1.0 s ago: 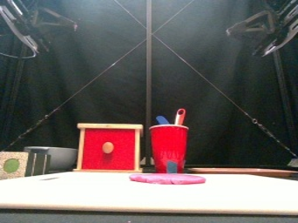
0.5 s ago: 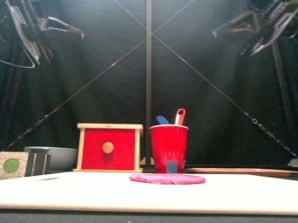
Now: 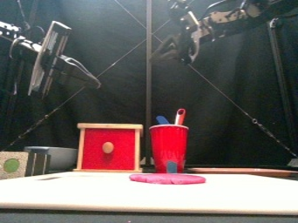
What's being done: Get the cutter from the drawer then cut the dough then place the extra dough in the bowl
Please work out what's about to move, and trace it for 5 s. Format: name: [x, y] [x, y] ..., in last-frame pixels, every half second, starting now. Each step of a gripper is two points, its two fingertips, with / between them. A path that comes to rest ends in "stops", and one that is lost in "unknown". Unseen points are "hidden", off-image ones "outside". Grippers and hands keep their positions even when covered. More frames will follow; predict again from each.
red drawer with wooden knob: [109, 149] [109, 149] [109, 149] [109, 149] [109, 149] [109, 149] [109, 149] [109, 149] [106, 149] [104, 148] [101, 148]
robot's left gripper: [93, 86]/[94, 84] [88, 118]/[102, 97] [91, 131]/[108, 107] [83, 146]/[104, 123] [90, 150]/[110, 129] [89, 154]/[110, 133] [94, 149]/[110, 134] [94, 149]/[108, 134] [88, 149]/[104, 133] [86, 147]/[102, 130] [83, 147]/[99, 130]
robot's right gripper: [144, 67]/[145, 67] [113, 113]/[113, 113] [113, 122]/[113, 122] [115, 123]/[115, 124] [115, 124]/[115, 125] stops

